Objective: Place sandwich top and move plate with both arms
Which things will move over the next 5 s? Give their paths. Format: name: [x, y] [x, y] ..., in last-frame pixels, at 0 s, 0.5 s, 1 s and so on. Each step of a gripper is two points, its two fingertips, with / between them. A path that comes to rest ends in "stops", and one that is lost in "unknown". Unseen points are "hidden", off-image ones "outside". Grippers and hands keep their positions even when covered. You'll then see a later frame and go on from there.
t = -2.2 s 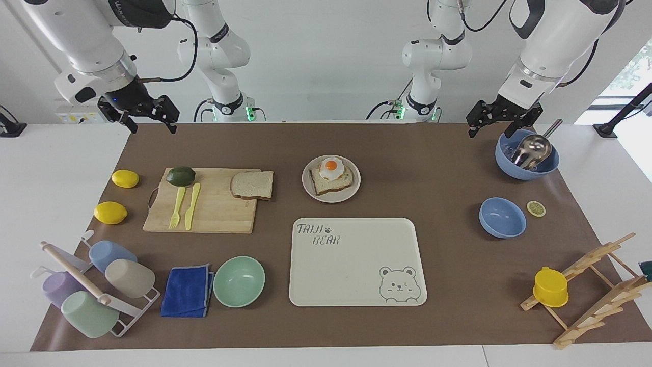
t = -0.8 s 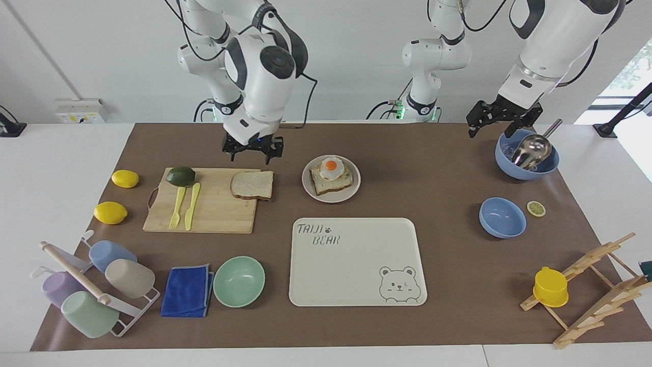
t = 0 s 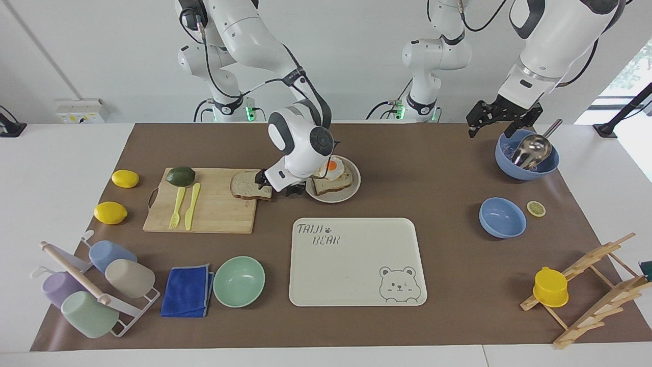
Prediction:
plain bread slice: [253, 185] [253, 185] [253, 185] [249, 185] [278, 173] [303, 167] [318, 169] [328, 172] [332, 175] stops
robot's left gripper: [474, 135]/[507, 135] [474, 135]/[507, 135] [474, 135]/[507, 135] [474, 135]/[507, 135] [474, 135]/[507, 135] [474, 135]/[507, 135] [474, 135]/[507, 135] [474, 135]/[507, 135] [474, 135]/[507, 135] [472, 133]/[505, 133] [448, 139]/[479, 140]
robot's right gripper: [260, 188]/[285, 194] [255, 185]/[278, 191] [254, 184]/[275, 189] [257, 184]/[268, 186] [279, 171]/[283, 172] [312, 159]/[315, 160] [328, 162]/[331, 162] [339, 165]/[342, 165] [337, 157]/[359, 157] [252, 132]/[286, 134] [170, 136]/[205, 139]

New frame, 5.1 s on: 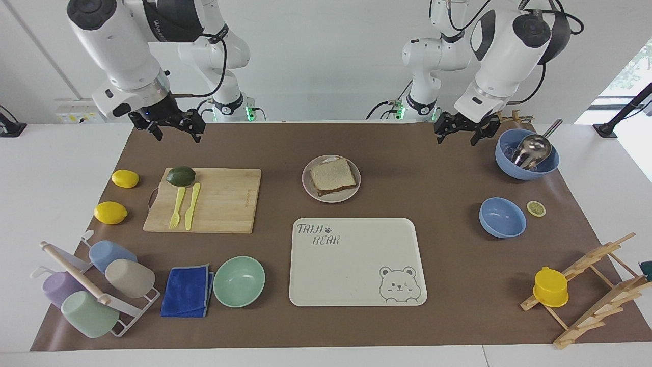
plain bread slice: [333, 176] [333, 176] [333, 176] [333, 176] [332, 178] [331, 180] [330, 180] [328, 180] [345, 185] [367, 201] [370, 240]
round beige plate: [331, 179] [331, 179] [331, 179] [331, 179] [331, 179] [331, 179] [331, 179] [329, 179] [346, 183] [367, 199] [369, 238]
sandwich base bread slice: [331, 179] [331, 179] [331, 179] [331, 179] [331, 179] [330, 179] [329, 179] [327, 179] [344, 182] [364, 198] [365, 237]
fried egg: [331, 168] [331, 168] [331, 168] [331, 168] [331, 168] [330, 168] [328, 167] [327, 166] [342, 169] [360, 183] [361, 219]
robot's left gripper: [441, 141]/[472, 143] [386, 166]/[413, 168] [364, 183]/[389, 184] [361, 185]/[384, 186] [355, 182]/[377, 183] [355, 181]/[374, 183] [351, 178]/[361, 179] [355, 178]/[356, 178] [371, 180]/[373, 181] [400, 191]/[401, 191] [405, 231]/[407, 231]
robot's right gripper: [163, 137]/[198, 140] [165, 137]/[201, 138] [153, 134]/[189, 135] [142, 134]/[177, 134] stops

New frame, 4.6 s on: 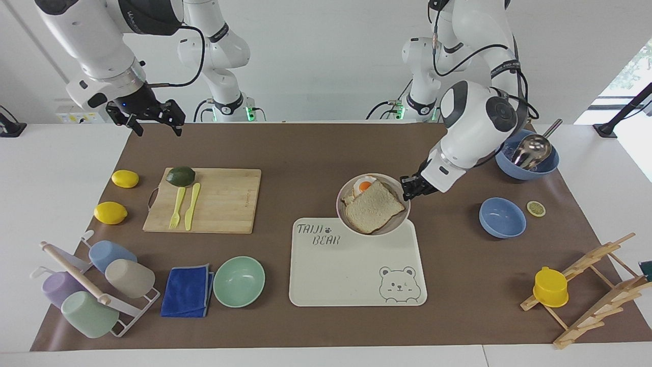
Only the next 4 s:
plain bread slice: [374, 207] [368, 253] [359, 264] stops
round beige plate: [373, 205] [368, 250] [359, 260] stops
sandwich base bread slice: [370, 204] [364, 249] [355, 259] stops
fried egg: [366, 188] [360, 231] [352, 241] stops
robot's left gripper: [406, 199]/[407, 199] [401, 243]/[402, 243] [390, 255]/[391, 255] [389, 252]/[393, 252] [394, 247]/[419, 247] [472, 208]/[502, 204] [494, 145]/[526, 141] [470, 133]/[501, 130] [471, 134]/[503, 131]

